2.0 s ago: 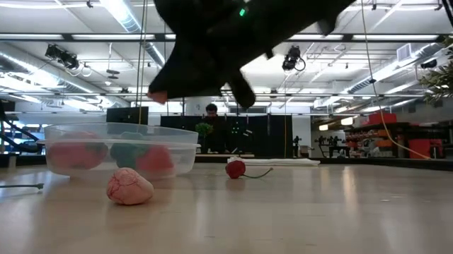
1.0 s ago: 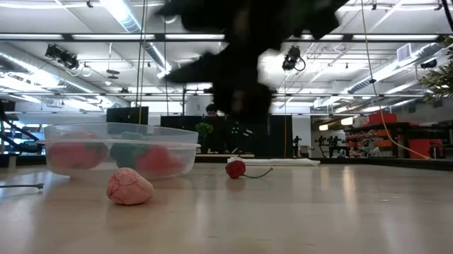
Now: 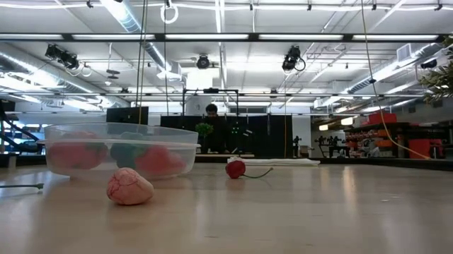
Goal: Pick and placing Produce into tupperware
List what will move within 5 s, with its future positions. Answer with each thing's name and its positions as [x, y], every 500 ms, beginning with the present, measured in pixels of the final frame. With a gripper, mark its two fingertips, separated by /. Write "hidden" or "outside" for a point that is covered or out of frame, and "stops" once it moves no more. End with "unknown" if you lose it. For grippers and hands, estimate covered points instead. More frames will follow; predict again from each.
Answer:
pink garlic clove: hidden hidden hidden hidden hidden hidden hidden [220, 69] [188, 93] [176, 146] [178, 160]
green artificial plant: [444, 76] [444, 76] [444, 76] [444, 76] [444, 76] [444, 76] [443, 74] [436, 63] stops
robot's right gripper: outside outside outside outside outside outside outside [268, 72]/[277, 85] [176, 99]/[184, 104] [153, 79]/[165, 90] [215, 125]/[227, 132]

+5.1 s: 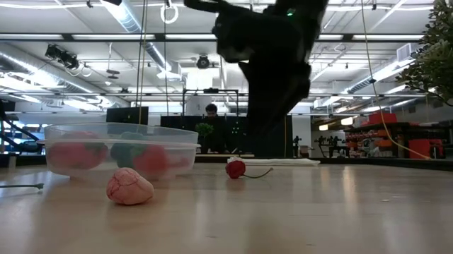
red cherry with stem: [237, 169] [237, 169] [234, 160] [232, 151] [202, 112] [175, 100] [180, 130] [176, 144] [172, 157] stops
cherry with green stem: [11, 186] [11, 186] [11, 186] [11, 186] [11, 186] [11, 186] [11, 186] [11, 186] [11, 186] [11, 186] [11, 173]
robot's left gripper: [120, 2]/[120, 1] [120, 2]/[120, 1] [120, 2]/[120, 1] [120, 2]/[120, 1] [120, 2]/[120, 1] [120, 2]/[120, 1] [120, 2]/[120, 1] outside outside outside outside
robot's right gripper: [246, 137]/[255, 139] [222, 156]/[233, 156] [234, 178]/[244, 176] [223, 165]/[228, 165] [201, 102]/[206, 104] [170, 106]/[174, 109] [168, 109]/[180, 118] [190, 47]/[199, 69] outside outside outside

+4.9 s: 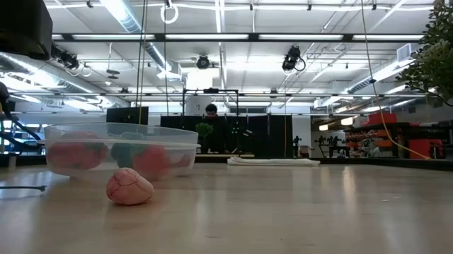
pink veined garlic clove: [130, 186] [130, 186] [130, 186] [130, 186] [130, 186] [133, 186] [147, 173] [141, 117] [90, 80] [91, 155] [89, 163]
pink garlic clove: [165, 165] [165, 165] [165, 165] [165, 165] [165, 165] [165, 165] hidden [144, 165] [143, 165] stops
pink garlic clove: [178, 160] [178, 160] [178, 160] [178, 160] [178, 160] [175, 160] [159, 159] [156, 159] stops
cherry with green stem: [13, 188] [6, 116] [75, 136] [130, 151] hidden hidden hidden hidden hidden hidden hidden
clear plastic tupperware: [121, 150] [121, 150] [121, 150] [121, 150] [121, 150] [116, 150] [94, 151] [92, 151] [91, 151] [87, 152] [87, 152]
large red strawberry: [77, 150] [77, 150] [77, 150] [77, 150] [77, 150] [73, 150] [55, 150] [54, 150] [52, 150] [43, 150] [47, 150]
green toy vegetable: [130, 150] [130, 150] [130, 150] [130, 150] [130, 150] [130, 150] hidden [105, 150] stops
red strawberry: [152, 160] [152, 160] [152, 160] [152, 160] [152, 160] [152, 160] hidden [130, 161] [129, 161] [125, 161] [125, 161]
robot's left gripper: outside outside [133, 89]/[133, 88] [140, 105]/[139, 100] [101, 113]/[77, 102] [127, 158]/[102, 158] [159, 176]/[151, 180] [161, 104]/[157, 100] [96, 69]/[95, 68] [101, 128]/[98, 129] [121, 46]/[111, 42]

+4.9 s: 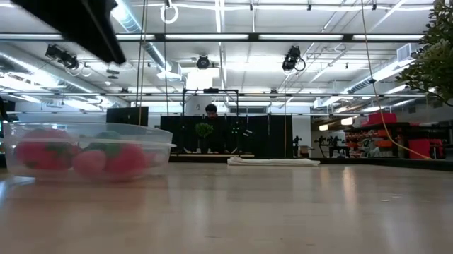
robot's left gripper: [122, 66]/[113, 64] [114, 2]/[111, 2] outside [97, 2]/outside outside outside outside [102, 26]/[101, 23] [101, 48]/[99, 46] [97, 59]/[95, 57] [97, 59]/[95, 57]
robot's right gripper: outside outside outside outside outside outside/[363, 5] outside/[364, 1] outside/[355, 12] stops

